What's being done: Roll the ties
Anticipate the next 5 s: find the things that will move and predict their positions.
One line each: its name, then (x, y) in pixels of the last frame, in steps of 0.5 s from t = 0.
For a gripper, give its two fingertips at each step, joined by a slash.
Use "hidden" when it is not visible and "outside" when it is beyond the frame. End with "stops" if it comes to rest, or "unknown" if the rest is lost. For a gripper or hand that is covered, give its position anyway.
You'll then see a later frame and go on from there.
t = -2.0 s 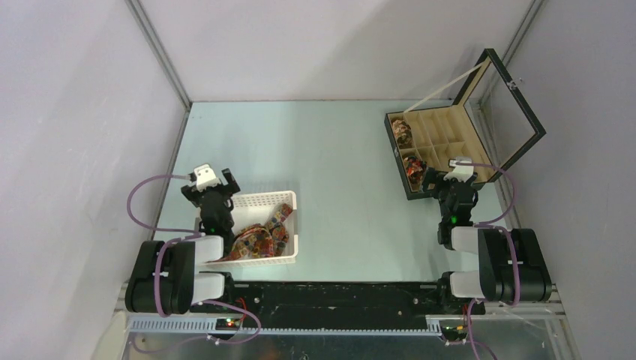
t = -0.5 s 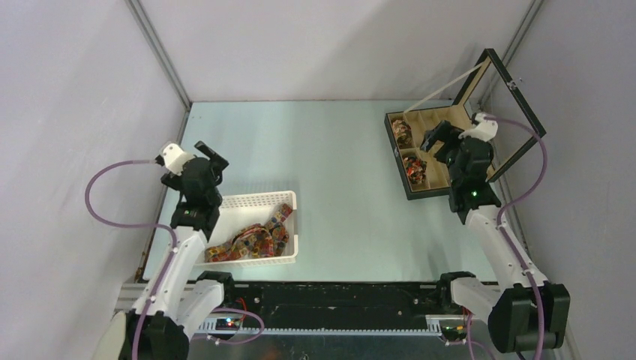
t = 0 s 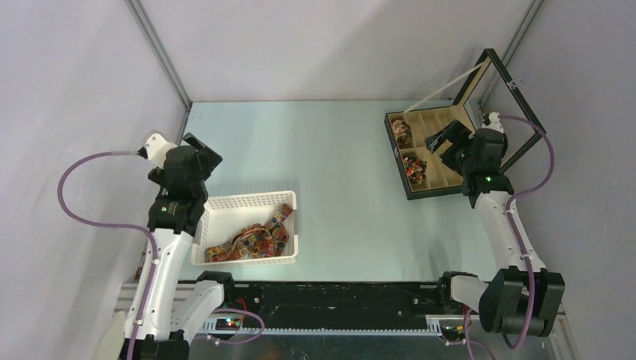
colorful patterned tie: (256, 241) (256, 241) (256, 241) (256, 241) (256, 241) (256, 241) (256, 241) (256, 241) (255, 240) (254, 239) (258, 213)
robot's left gripper: (185, 173)/(207, 150) (179, 183)/(203, 162) (178, 186)/(205, 167) (180, 190)/(207, 171) (175, 193)/(202, 174) (170, 195)/(196, 175) (168, 198)/(193, 176) (169, 198)/(194, 176) (168, 198)/(193, 177) (165, 199)/(190, 177) (162, 201)/(186, 177)
robot's right gripper: (427, 139)/(447, 155) (433, 142)/(450, 159) (415, 142)/(438, 151) (324, 157)/(351, 143) (270, 218)/(284, 196) (259, 239)/(267, 223) (256, 238)/(264, 225) (257, 234)/(263, 224) (260, 226)/(261, 225) (260, 220)/(260, 220) (256, 181)/(256, 181)

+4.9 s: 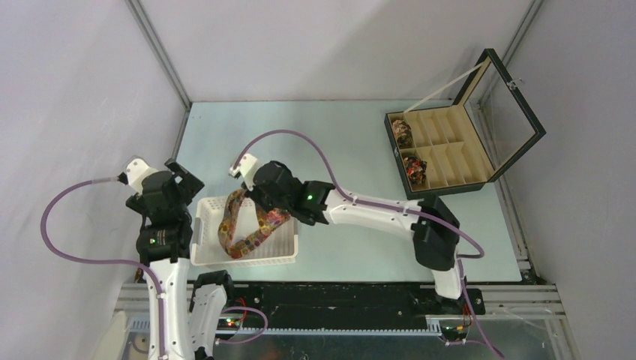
colorful patterned tie: (253, 224) (270, 187) (320, 164) (354, 176) (363, 200) (363, 206) (363, 208) (363, 208) (363, 208) (363, 209) (366, 202)
robot's left gripper: (163, 200)/(187, 177) (162, 202)/(185, 178) (174, 193)/(198, 172) (214, 186)/(236, 172) (239, 205)/(257, 191) (258, 216)/(270, 201) (265, 215)/(273, 198) (272, 214)/(279, 198) (279, 211)/(283, 200) (278, 207)/(279, 203) (275, 177)/(275, 177)
robot's right gripper: (254, 194)/(254, 194) (275, 149)/(275, 149) (336, 109)/(336, 109) (387, 145)/(387, 145) (399, 174)/(399, 174) (399, 183)/(399, 183) (397, 185)/(397, 185) (397, 185)/(397, 185) (397, 185)/(397, 185) (397, 185)/(397, 185) (405, 187)/(405, 187)

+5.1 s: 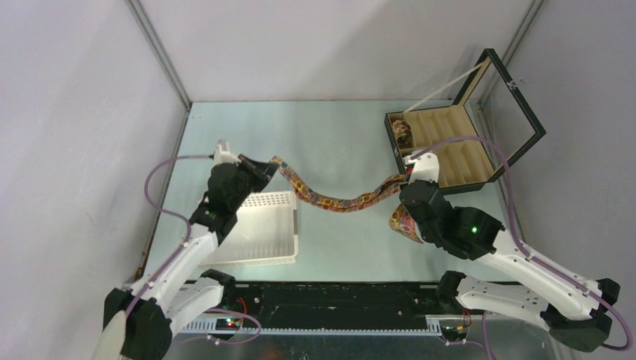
colorful patterned tie: (367, 201) (360, 198) (348, 204) (354, 206) (356, 207) (359, 207) (367, 207) (391, 208) (391, 212) stops
robot's left gripper: (277, 165)/(277, 165) (279, 131)/(279, 131) (272, 110)/(272, 110) (279, 110)/(279, 110) (291, 114)/(291, 114) (291, 115)/(291, 115) (297, 121)/(297, 121) (304, 140)/(304, 140) (304, 154)/(304, 154) (298, 165)/(298, 165) (292, 165)/(292, 165)
robot's right gripper: (412, 188)/(412, 188) (393, 201)/(411, 197) (357, 213)/(383, 205) (407, 220)/(431, 232) (411, 236)/(432, 251) (420, 242)/(423, 244) (442, 220)/(442, 220) (476, 213)/(476, 213) (478, 222)/(478, 222) (467, 212)/(486, 234) (467, 208)/(488, 231)

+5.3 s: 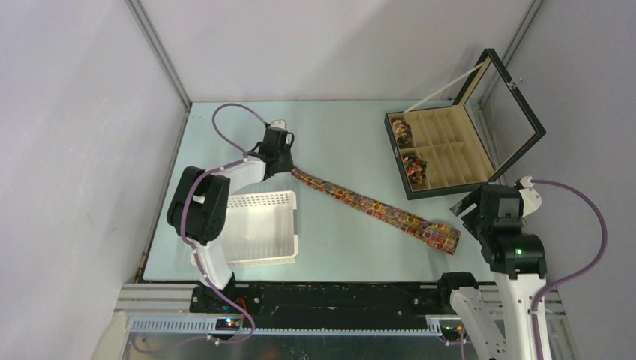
robot's left gripper: (288, 165)/(290, 165) (283, 164)/(294, 163) (272, 155)/(286, 153) (321, 156)/(321, 156) (325, 167)/(325, 167) (322, 177)/(322, 177) (321, 184)/(321, 184) stops
robot's right gripper: (460, 206)/(481, 227) (446, 211)/(467, 230) (424, 212)/(444, 224) (418, 217)/(423, 220) (414, 227)/(414, 227) (418, 228)/(418, 228) (421, 227)/(421, 227) (423, 228)/(423, 228) (438, 240)/(438, 240) (438, 230)/(438, 230) (423, 228)/(423, 228)

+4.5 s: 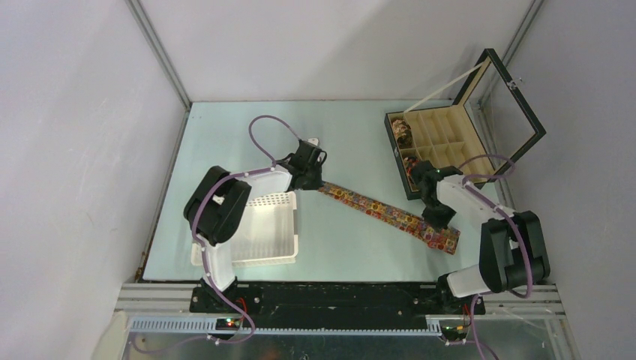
colorful patterned tie: (390, 214) (391, 214) (392, 215) (401, 219) (406, 222) stops
white plastic basket: (245, 229) (245, 229) (245, 229) (245, 229) (245, 229) (245, 229) (245, 229) (244, 229) (242, 229) (252, 166) (271, 108)
robot's left gripper: (319, 186)/(319, 186) (319, 186)/(319, 186) (319, 186)/(319, 186) (319, 186)/(319, 186) (319, 186)/(319, 186) (317, 172)/(319, 172) (277, 163)/(287, 161) (215, 184)/(229, 178) (215, 192)/(229, 186) (205, 191)/(219, 184) (203, 194)/(218, 187)
robot's right gripper: (440, 231)/(440, 231) (423, 227)/(423, 227) (435, 233)/(435, 233) (461, 235)/(461, 235) (468, 229)/(468, 229) (424, 197)/(433, 200) (366, 195)/(390, 197) (287, 217)/(306, 213) (284, 223)/(287, 223) (294, 178)/(296, 179) (313, 102)/(314, 103)

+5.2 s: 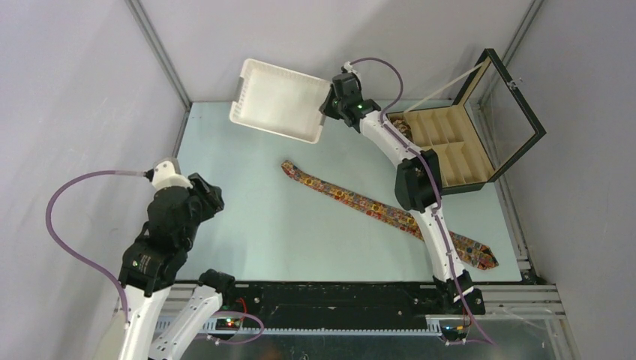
white plastic basket: (281, 100) (310, 105) (314, 114) stops
robot's left gripper: (204, 195)/(218, 188) (208, 196)/(223, 190) (210, 196)/(225, 190) (223, 190)/(243, 182) (247, 179)/(264, 170) (263, 171)/(278, 163) (268, 167)/(282, 159) (277, 166)/(289, 160) (281, 166)/(290, 161) stops
robot's right gripper: (323, 108)/(325, 109) (355, 101)/(359, 102) (350, 97)/(366, 104) (377, 92)/(399, 102) (351, 176)/(365, 176) (355, 201)/(358, 201) stops

